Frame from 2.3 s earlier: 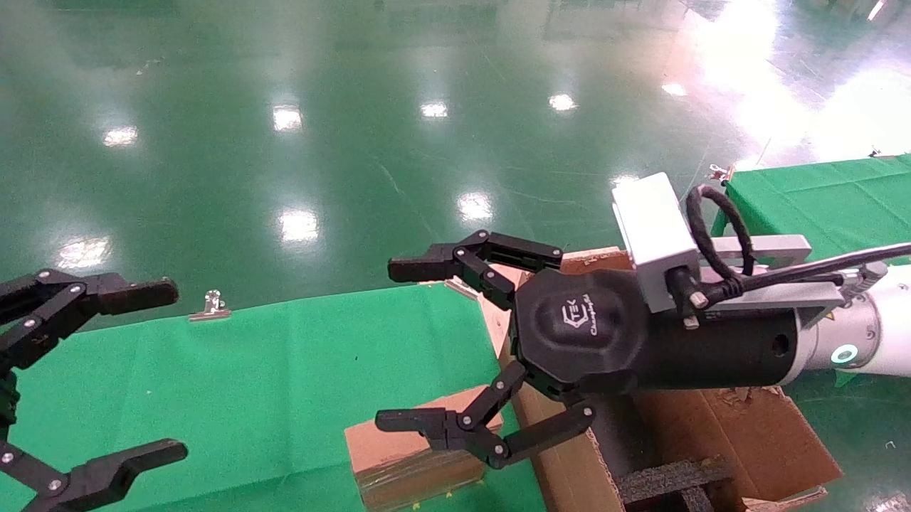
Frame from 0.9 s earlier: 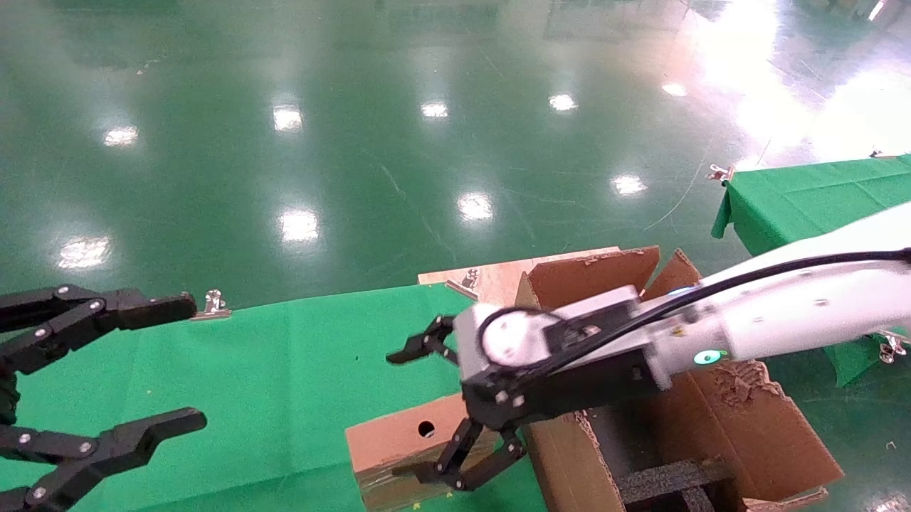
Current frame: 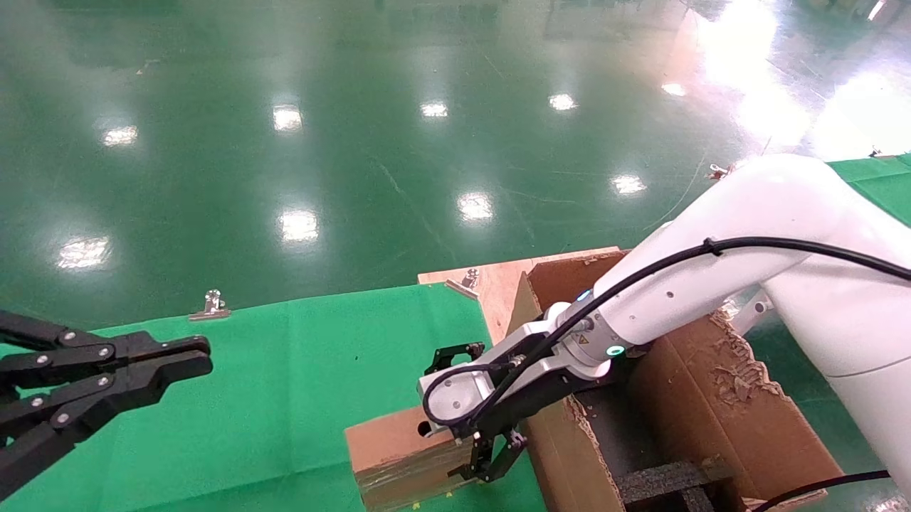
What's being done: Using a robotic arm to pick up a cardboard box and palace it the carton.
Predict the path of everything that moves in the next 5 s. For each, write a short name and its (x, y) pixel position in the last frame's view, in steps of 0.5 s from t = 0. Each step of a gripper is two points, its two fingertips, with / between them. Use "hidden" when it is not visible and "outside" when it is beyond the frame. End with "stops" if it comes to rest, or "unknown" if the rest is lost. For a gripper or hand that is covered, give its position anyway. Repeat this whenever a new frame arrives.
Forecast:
small cardboard box with hole: (423, 449) (423, 449) (423, 433) (421, 353) (420, 273) (438, 235) (622, 219) (740, 287) (740, 302) (739, 316) (732, 334)
robot's left gripper: (140, 375)/(138, 356) (140, 372)/(138, 357) (137, 394)/(132, 339) (121, 430)/(112, 316) (109, 447)/(100, 308) stops
robot's right gripper: (447, 461)/(421, 395) (446, 454)/(421, 391) (439, 450)/(420, 401) (430, 428)/(421, 404) (437, 305)/(432, 290) (471, 226)/(468, 211) (622, 217)/(621, 203) (739, 277)/(738, 264) (746, 296)/(747, 284) (755, 293)/(761, 287) (747, 315)/(754, 312)

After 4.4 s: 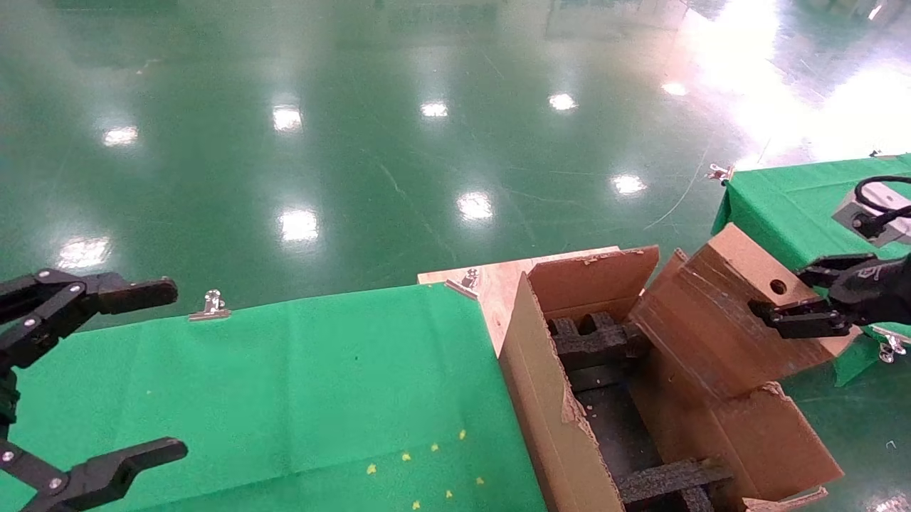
small cardboard box with hole: (740, 313) (733, 330) (726, 348) (718, 361) (706, 371) (692, 377) (685, 388) (678, 398) (675, 400) (669, 405) (660, 414)
robot's right gripper: (751, 290)/(757, 283) (751, 311)/(758, 307) (734, 329)/(742, 325) (728, 343)/(736, 340) (709, 353)/(717, 351) (691, 365)/(698, 362) (680, 384)/(687, 381) (671, 395)/(677, 393) (669, 395)/(677, 392) (666, 383)/(687, 376) (644, 306)/(679, 292)

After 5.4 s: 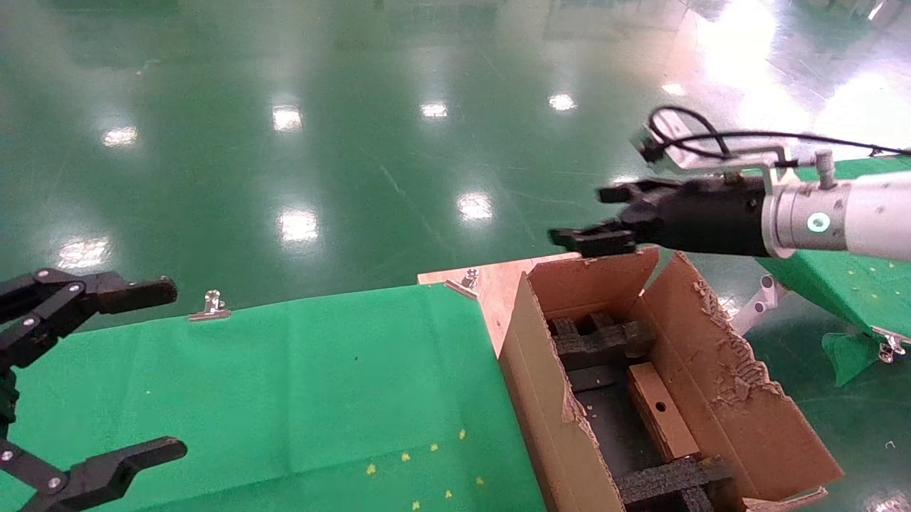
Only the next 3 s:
robot's right gripper: (570, 238)/(608, 212) (525, 223)/(560, 192) (486, 241)/(518, 203) (428, 274)/(455, 220) (393, 317)/(412, 240) (390, 370)/(399, 264) (402, 399)/(406, 278)

